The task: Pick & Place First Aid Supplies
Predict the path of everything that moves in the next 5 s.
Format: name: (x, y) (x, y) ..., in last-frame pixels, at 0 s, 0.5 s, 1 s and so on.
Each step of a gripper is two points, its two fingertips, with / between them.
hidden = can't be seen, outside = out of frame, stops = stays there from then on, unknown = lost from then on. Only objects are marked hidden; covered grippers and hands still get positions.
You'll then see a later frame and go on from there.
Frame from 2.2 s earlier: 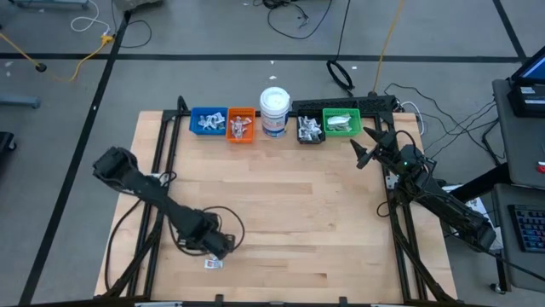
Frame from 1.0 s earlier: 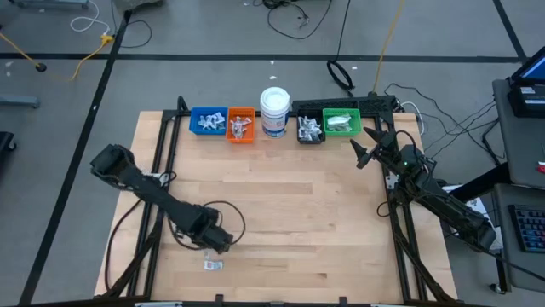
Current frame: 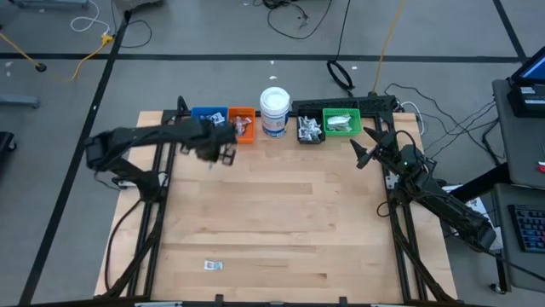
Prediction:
small white sachet: (211, 162) (233, 134) (238, 127) stops
white and blue sachet: (214, 265) (214, 265) (214, 265) (214, 265) (214, 265) (214, 265) (214, 265) (214, 265) (214, 265) (215, 264) (211, 243)
robot's left gripper: (211, 157)/(211, 157) (237, 121)/(237, 121) (238, 115)/(239, 115) (236, 117)/(246, 119) (232, 149)/(246, 150) (232, 196)/(245, 201) (216, 238)/(219, 255) (209, 253)/(206, 271) (210, 260)/(209, 273) (210, 266)/(210, 266) (210, 244)/(210, 244)

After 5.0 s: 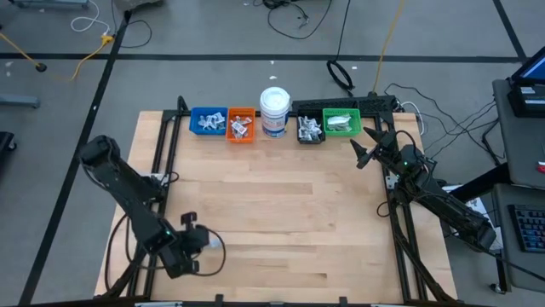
white and blue sachet: (211, 243) (220, 203) hidden (238, 125) stops
robot's left gripper: (210, 244)/(210, 244) (214, 206)/(214, 206) (216, 153)/(216, 153) (225, 122)/(225, 122) (238, 124)/(239, 124) (225, 113)/(241, 118) (203, 112)/(216, 119) (191, 122)/(201, 127) (188, 126)/(199, 131) (183, 122)/(196, 129) (184, 122)/(196, 129)

